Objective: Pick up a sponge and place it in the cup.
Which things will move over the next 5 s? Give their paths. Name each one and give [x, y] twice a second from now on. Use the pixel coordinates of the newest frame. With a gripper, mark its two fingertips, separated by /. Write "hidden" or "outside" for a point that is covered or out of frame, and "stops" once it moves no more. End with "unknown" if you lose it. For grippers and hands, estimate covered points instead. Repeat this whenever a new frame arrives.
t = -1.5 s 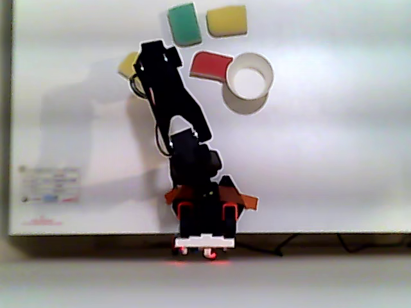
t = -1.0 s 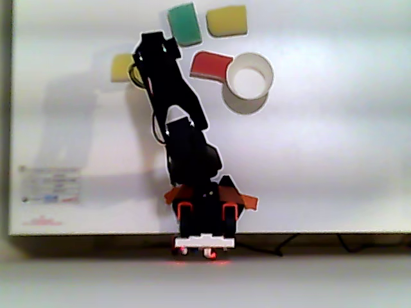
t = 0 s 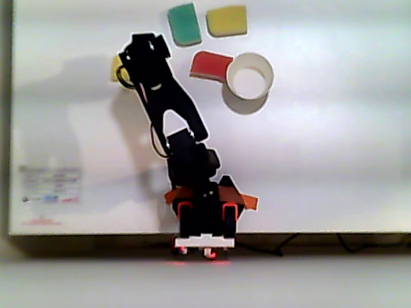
yellow sponge: [131, 67] [128, 63] [126, 59] [123, 56] hidden hidden hidden hidden hidden hidden hidden
black robot gripper: [130, 69]/[152, 64] [125, 66]/[147, 60] [121, 63]/[142, 57] [120, 58]/[135, 52] [118, 46]/[131, 40] [140, 20]/[152, 17] [190, 10]/[202, 9] [248, 40]/[259, 44] [250, 64]/[261, 69] [249, 72]/[261, 77] [246, 71]/[262, 77]

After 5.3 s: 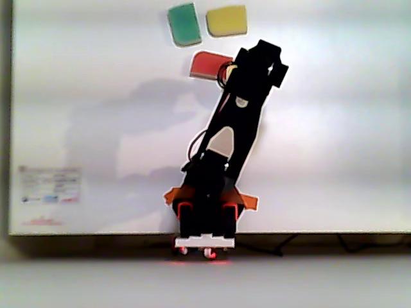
black robot gripper: [245, 65]/[263, 72] [209, 40]/[228, 42] [205, 68]/[222, 69] [203, 85]/[215, 85] [204, 93]/[214, 93] [205, 101]/[213, 101] [205, 109]/[213, 109] stops

